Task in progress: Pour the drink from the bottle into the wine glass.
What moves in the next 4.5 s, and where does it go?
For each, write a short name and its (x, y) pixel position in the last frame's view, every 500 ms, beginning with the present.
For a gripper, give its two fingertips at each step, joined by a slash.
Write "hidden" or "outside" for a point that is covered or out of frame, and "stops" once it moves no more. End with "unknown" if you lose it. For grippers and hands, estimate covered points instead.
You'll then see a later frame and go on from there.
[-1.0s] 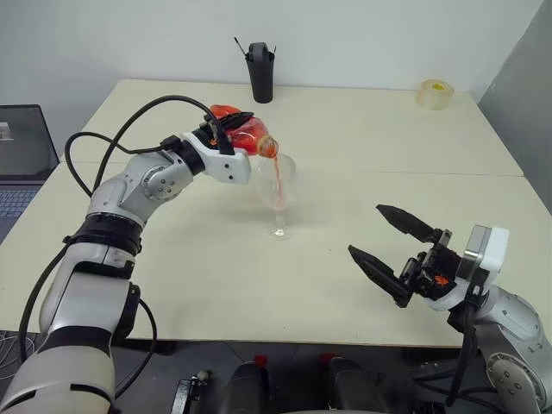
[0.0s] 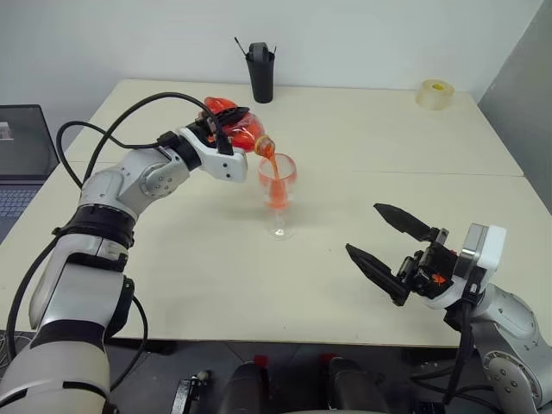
clear bottle of red drink: (235, 124) (234, 122) (235, 116) (234, 116) (222, 119) (172, 154) (154, 186) (157, 191) stops
left gripper: (249, 109)/(240, 140) (249, 106)/(239, 137) (248, 97)/(237, 129) (247, 96)/(238, 129) (226, 100)/(230, 125) (154, 148)/(187, 146) (131, 178)/(169, 175) (127, 185)/(176, 183) (124, 196)/(179, 193) (122, 209)/(180, 206)
right gripper: (346, 245)/(373, 205) (346, 243)/(373, 204) (346, 241)/(374, 202) (346, 237)/(373, 198) (341, 211)/(369, 174) (303, 148)/(329, 120) (243, 167)/(270, 137) (245, 173)/(271, 142) stops

